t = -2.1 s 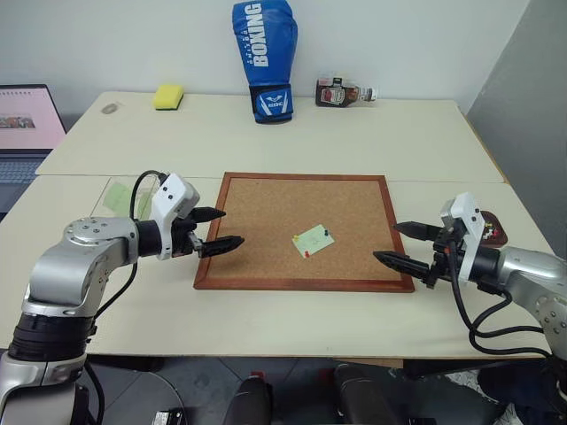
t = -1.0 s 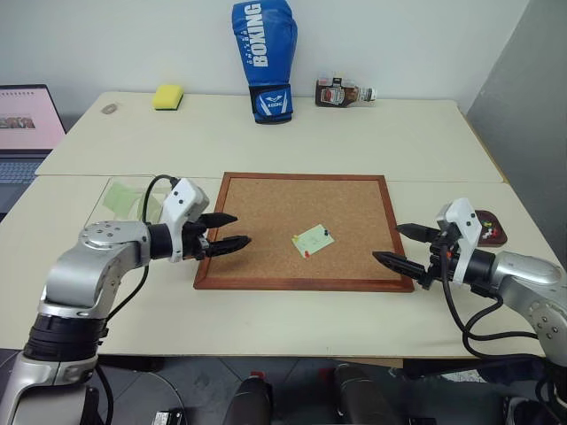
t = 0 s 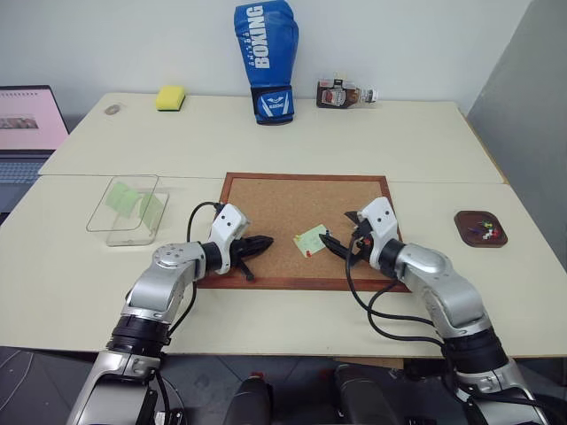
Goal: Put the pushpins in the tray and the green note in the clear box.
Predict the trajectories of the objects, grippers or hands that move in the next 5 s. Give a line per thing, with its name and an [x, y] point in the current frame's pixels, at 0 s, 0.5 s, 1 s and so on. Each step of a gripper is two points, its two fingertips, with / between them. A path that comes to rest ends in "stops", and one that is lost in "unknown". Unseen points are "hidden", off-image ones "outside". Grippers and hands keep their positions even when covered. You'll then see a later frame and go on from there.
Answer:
right gripper: [319, 234]/[345, 213] [309, 238]/[332, 220] [316, 231]/[325, 224] [351, 222]/[355, 219] [407, 210]/[410, 208] [457, 201]/[460, 200] [471, 205]/[474, 203] [463, 205]/[472, 203] [459, 206]/[492, 203] [450, 216]/[496, 204] [413, 208]/[451, 194]

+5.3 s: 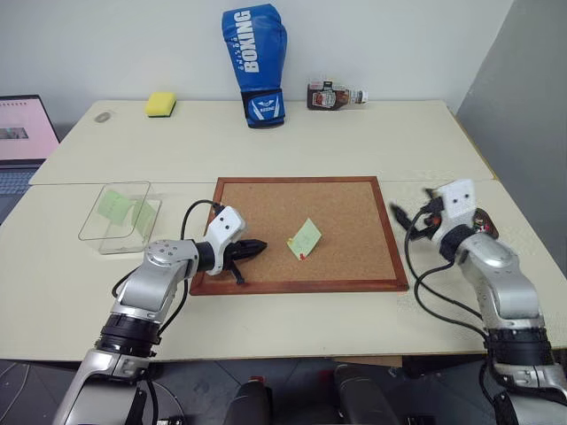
red pushpin: [302, 257] [301, 257] [300, 258] [301, 258] [301, 257] [301, 243] [310, 221] hidden hidden hidden [460, 220]
right gripper: [391, 204]/[424, 189] [330, 237]/[353, 213] [292, 262]/[310, 234] [287, 263]/[298, 245] [292, 256]/[295, 251] [295, 242]/[296, 239] [304, 220]/[306, 218] [455, 203]/[458, 201] [463, 218]/[468, 215] [457, 220]/[487, 211] [455, 219]/[497, 205]

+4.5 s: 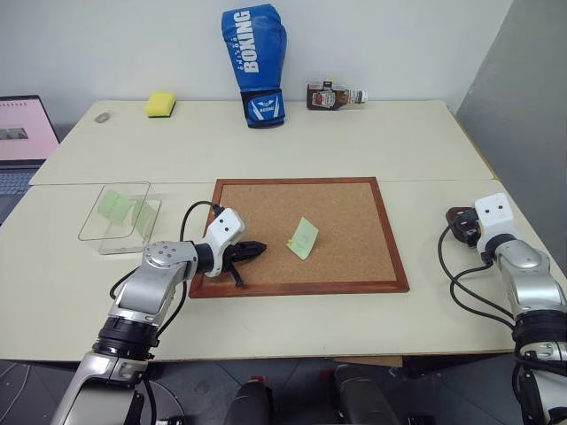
green note: [303, 238] [302, 238] [303, 238] [301, 239] [301, 240] [302, 241] [303, 242] [314, 223] [325, 205] [325, 195] [320, 193]
yellow pushpin: [290, 242] [290, 242] [290, 242] [288, 243] [287, 243] [287, 243] [286, 243] [296, 220] [306, 198] [308, 185] hidden
left gripper: [267, 247]/[266, 245] [267, 247]/[266, 245] [267, 247]/[266, 245] [265, 248]/[264, 246] [265, 248]/[264, 246] [264, 248]/[263, 246] [264, 248]/[263, 246] [268, 247]/[266, 244] [273, 247]/[268, 241] [296, 223]/[284, 218] [306, 215]/[292, 212]
right gripper: [457, 220]/[487, 211] [455, 219]/[497, 205] [364, 224]/[394, 204] [294, 256]/[312, 226] [277, 258]/[291, 234] [279, 249]/[286, 237] [280, 242]/[283, 239] [290, 219]/[292, 216] [299, 197]/[302, 194] [302, 183]/[304, 181] [295, 184]/[297, 182]

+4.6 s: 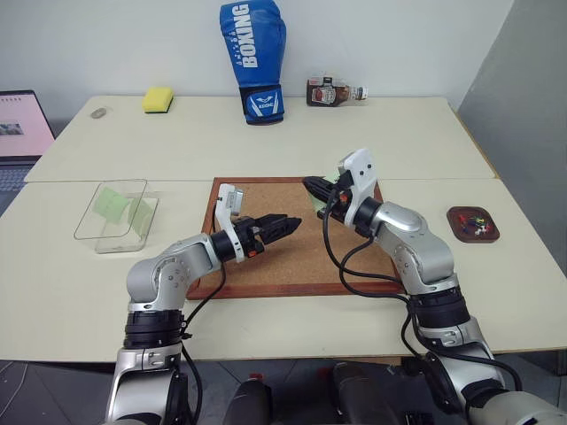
green note: [325, 194] [319, 193] [314, 192] [309, 193] [306, 202] [299, 210] [312, 209] [375, 228] [377, 231] [374, 233] [371, 234]
black pushpin: [471, 221] [472, 222] [472, 222] [471, 221] [471, 222] [471, 222] [482, 227] hidden hidden hidden hidden
red pushpin: [462, 218] [462, 218] [462, 219] [462, 218] [462, 218] [462, 219] [472, 223] [468, 221] [470, 221] hidden hidden
left gripper: [301, 220]/[287, 215] [307, 214]/[293, 211] [313, 209]/[299, 206] [314, 206]/[303, 204] [307, 208]/[301, 206] [297, 209]/[295, 207] [312, 209]/[310, 207] [373, 225]/[369, 220] [377, 229]/[373, 224] [374, 231]/[370, 225] [371, 232]/[367, 227]
right gripper: [302, 182]/[304, 179] [293, 185]/[295, 182] [284, 188]/[286, 186] [279, 191]/[281, 188] [282, 193]/[284, 190] [287, 194]/[289, 191] [348, 184]/[351, 182] [484, 198]/[486, 197] [482, 205]/[485, 202] [473, 201]/[492, 199] [463, 198]/[498, 197]

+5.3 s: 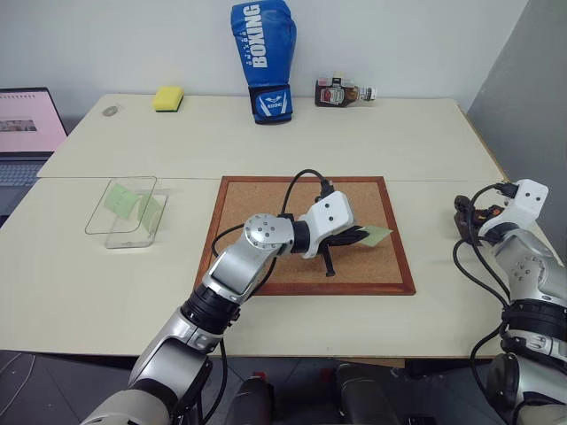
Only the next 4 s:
green note: [370, 235] [311, 197] [241, 188] [168, 187] [110, 187] [118, 202] [124, 207] [130, 210] [132, 212]
left gripper: [369, 233]/[366, 228] [311, 196]/[308, 193] [243, 187]/[238, 185] [172, 186]/[166, 185] [122, 182]/[103, 187] [137, 177]/[89, 195] [171, 170]/[117, 185] [209, 163]/[156, 171] [249, 182]/[197, 183]
right gripper: [457, 197]/[500, 195] [409, 186]/[444, 179] [364, 187]/[395, 172] [320, 190]/[347, 166] [285, 193]/[308, 161] [288, 189]/[311, 159] [300, 185]/[325, 158] [313, 181]/[342, 157] [337, 187]/[370, 169]

